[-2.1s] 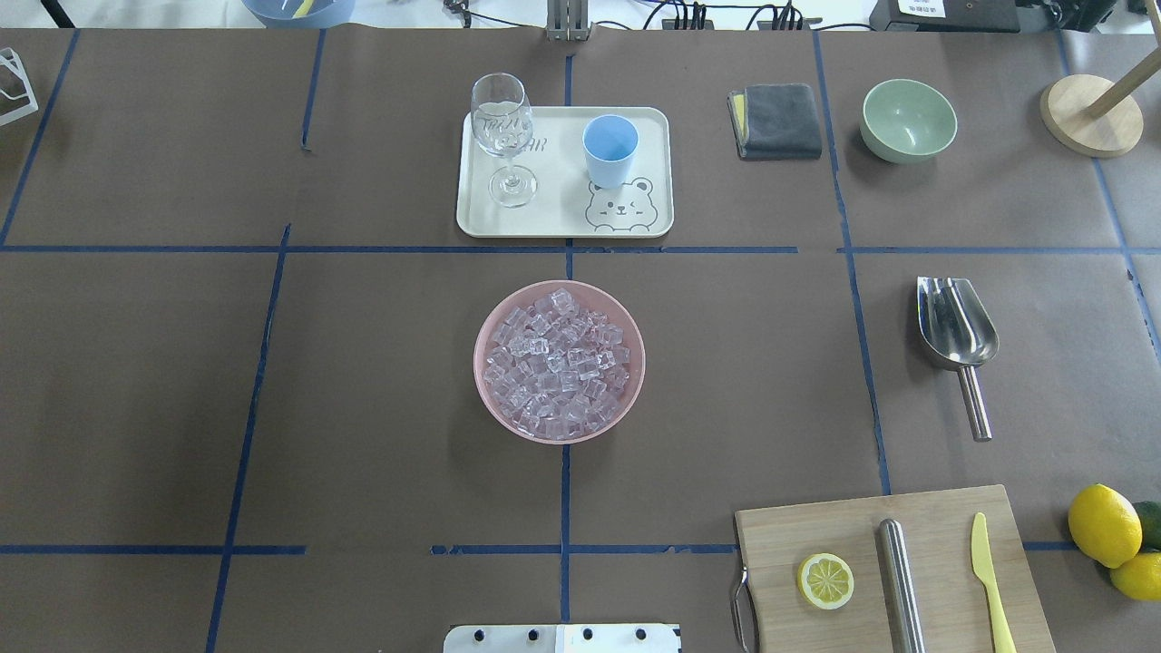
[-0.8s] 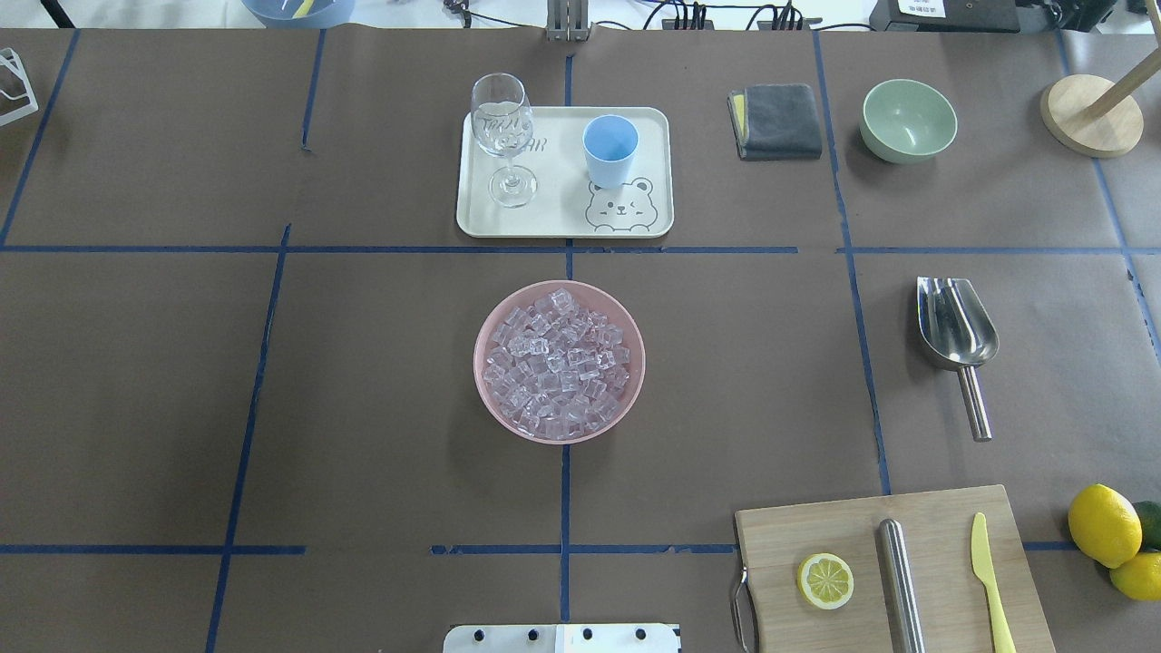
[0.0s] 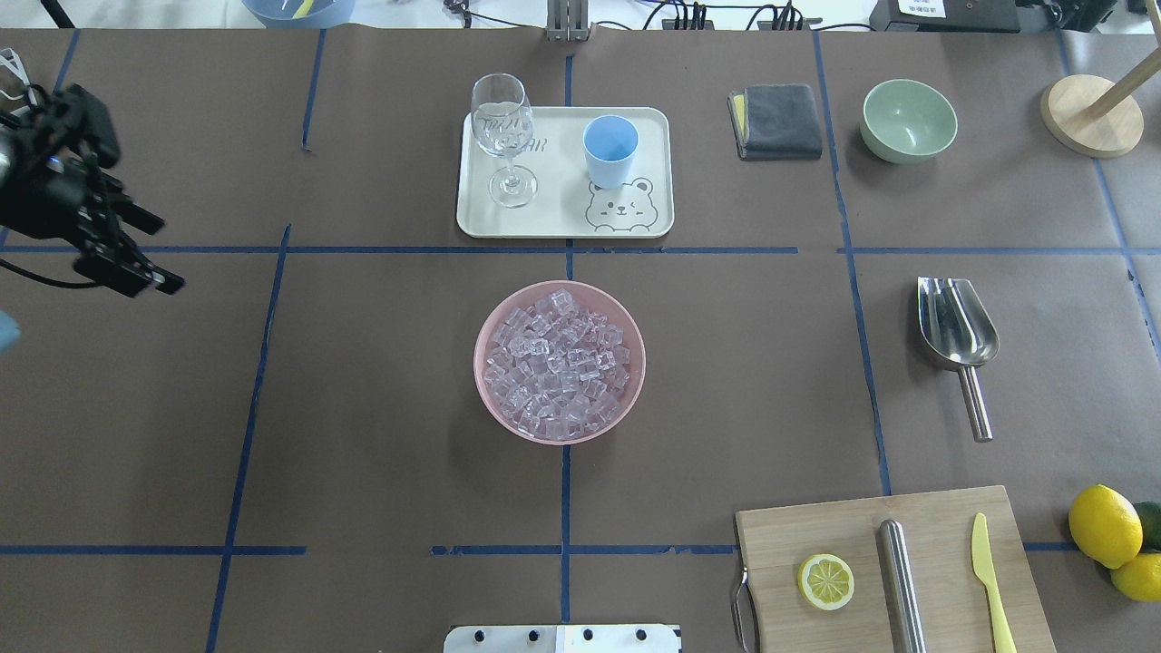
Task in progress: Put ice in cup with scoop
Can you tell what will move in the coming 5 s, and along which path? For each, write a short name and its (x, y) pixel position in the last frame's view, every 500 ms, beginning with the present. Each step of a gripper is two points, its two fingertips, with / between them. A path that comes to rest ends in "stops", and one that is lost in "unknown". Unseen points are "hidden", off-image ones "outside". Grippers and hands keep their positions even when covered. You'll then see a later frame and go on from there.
metal ice scoop: (958, 339) (958, 339) (958, 339) (958, 339) (958, 339) (958, 339) (958, 339) (956, 339) (952, 339) (910, 311) (834, 288)
robot's left gripper: (150, 235)/(168, 287) (357, 302)/(350, 366) (429, 342)/(423, 408) (445, 346)/(440, 411) (446, 345)/(442, 410) (445, 341)/(441, 406) (445, 339)/(441, 404) (445, 337)/(441, 402) (444, 332)/(440, 397) (442, 324)/(439, 389) (438, 313)/(435, 379)
robot's right gripper: outside outside (1123, 286)/outside (1042, 336)/(1099, 330) (977, 393)/(1043, 390) (949, 403)/(1014, 403) (933, 404)/(997, 405) (936, 413)/(984, 413) (958, 419)/(973, 418) (934, 396)/(948, 392) (876, 369)/(888, 361)

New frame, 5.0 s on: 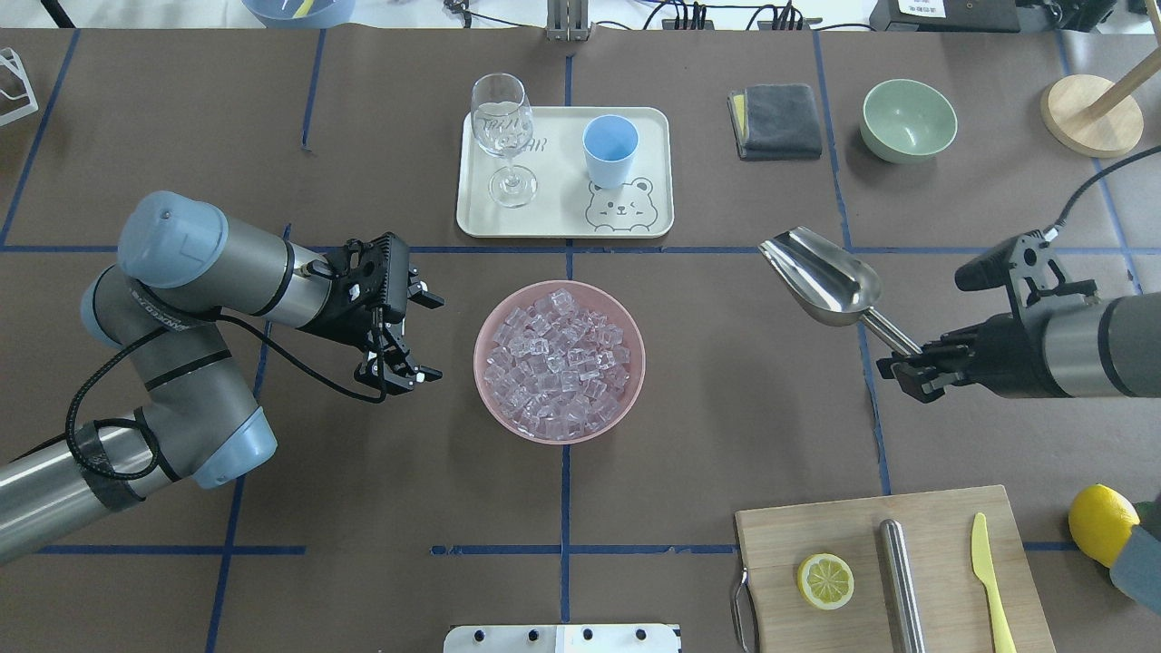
metal ice scoop: (836, 288) (728, 267) (684, 290) (655, 318) (645, 344) (632, 370) (615, 384) (610, 385) (613, 386) stops
robot's right gripper: (878, 370)/(890, 362) (786, 339)/(798, 329) (731, 351)/(743, 338) (741, 365)/(752, 349) (730, 376)/(741, 359) (724, 399)/(733, 381) (696, 398)/(704, 380) (698, 403)/(706, 386) (706, 413)/(713, 396) (722, 424)/(729, 407) (717, 428)/(724, 412)

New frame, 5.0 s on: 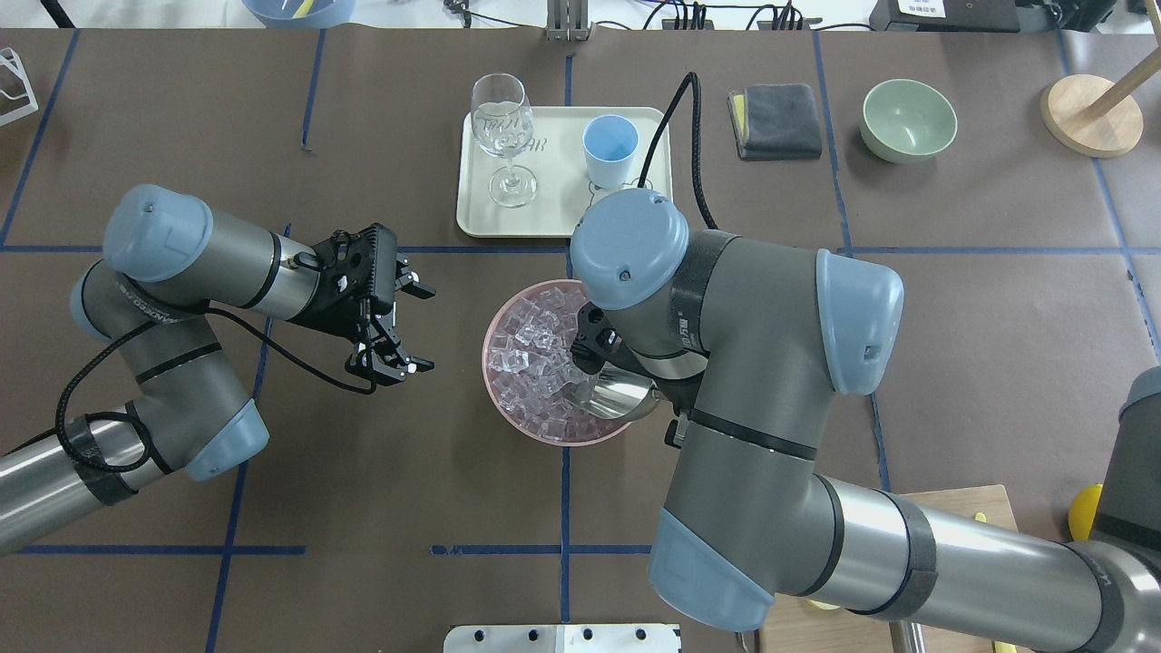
metal ice scoop: (615, 394) (608, 390) (601, 387) (596, 382) (589, 373) (583, 364) (579, 349) (580, 334) (580, 318) stops
pink bowl of ice: (566, 363) (566, 360) (561, 358) (558, 355) (553, 346) (547, 340) stops
clear ice cubes: (555, 372) (550, 371) (545, 369) (540, 364) (533, 354) (531, 341) (530, 323) (534, 306) (537, 289) stops
robot's right gripper: (718, 428)/(724, 412) (705, 425)/(712, 409) (696, 420)/(702, 405) (689, 418)/(695, 403) (669, 410)/(676, 396) (656, 409)/(665, 395) (639, 404)/(649, 392) (639, 392)/(649, 380) (639, 387)/(650, 375) (630, 391)/(641, 380) (632, 398)/(643, 387)

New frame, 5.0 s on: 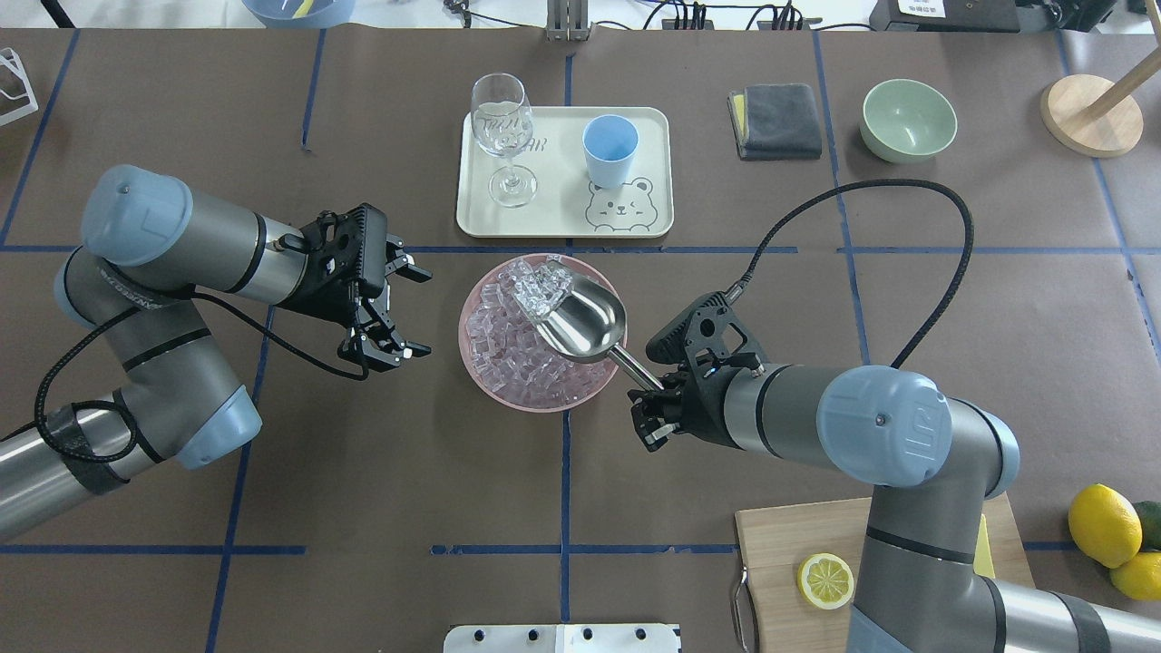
metal ice scoop: (582, 321) (588, 313) (606, 287) (647, 223) (651, 174) (660, 164) (666, 160) (670, 161) (673, 162) (699, 165) (786, 183)
clear ice cubes: (539, 288) (544, 279) (566, 253) (618, 195) (628, 148) (643, 143) (644, 144) (631, 145) (619, 146) stops
robot's left gripper: (426, 286)/(424, 354) (427, 285)/(425, 353) (426, 282)/(424, 350) (426, 280)/(424, 349) (426, 278)/(424, 347) (426, 278)/(424, 347) (424, 279)/(423, 348) (424, 280)/(423, 348) (425, 279)/(423, 348) (424, 279)/(422, 348) (404, 276)/(402, 344)
robot's right gripper: (632, 398)/(643, 387) (639, 397)/(650, 386) (643, 381)/(656, 370) (683, 313)/(697, 305) (675, 260)/(690, 254) (687, 248)/(703, 244) (697, 231)/(713, 225) (706, 222)/(722, 215) (713, 218)/(728, 210) (732, 223)/(748, 215) (816, 249)/(833, 243)

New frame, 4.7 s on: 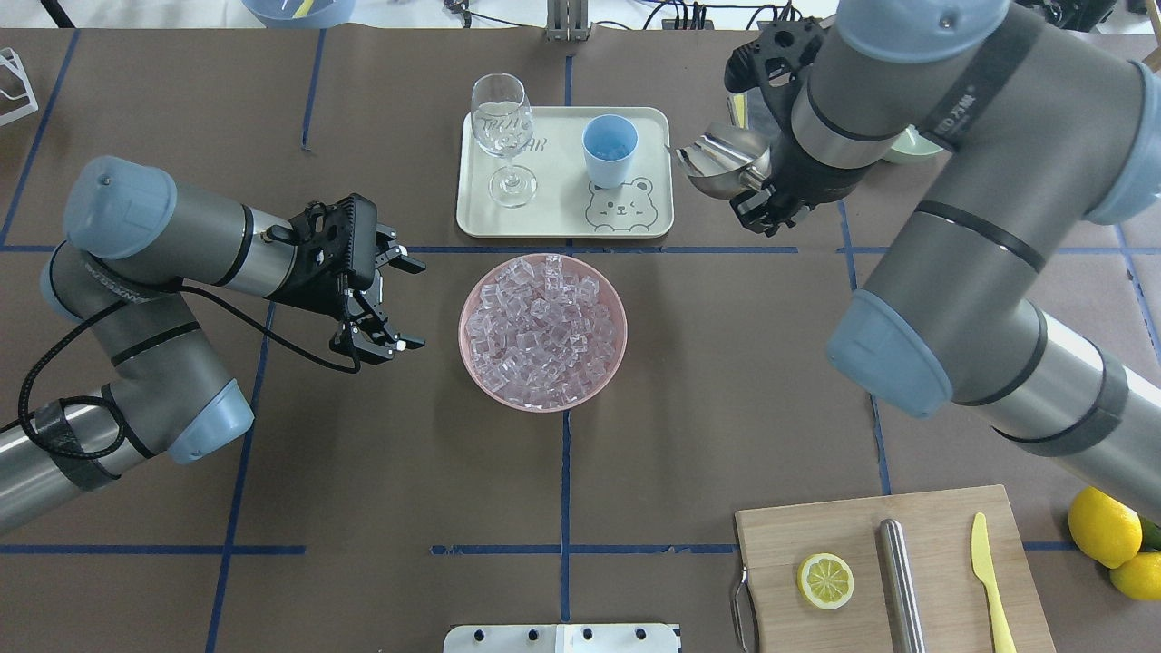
metal ice scoop: (724, 167) (832, 195) (883, 240) (927, 288) (955, 320) stops
robot's left gripper: (419, 277)/(417, 346) (386, 280)/(384, 347) (354, 284)/(347, 350) (354, 295)/(344, 360) (356, 299)/(345, 364) (348, 292)/(339, 357) (269, 239)/(270, 302) (79, 215)/(106, 267) outside outside outside
robot's right gripper: (768, 231)/(784, 224) (854, 267)/(871, 264) (946, 324)/(962, 323) (956, 380)/(971, 381) (947, 398)/(961, 399) (939, 397)/(979, 399) (960, 383)/(1025, 384) (1096, 318)/outside outside outside outside

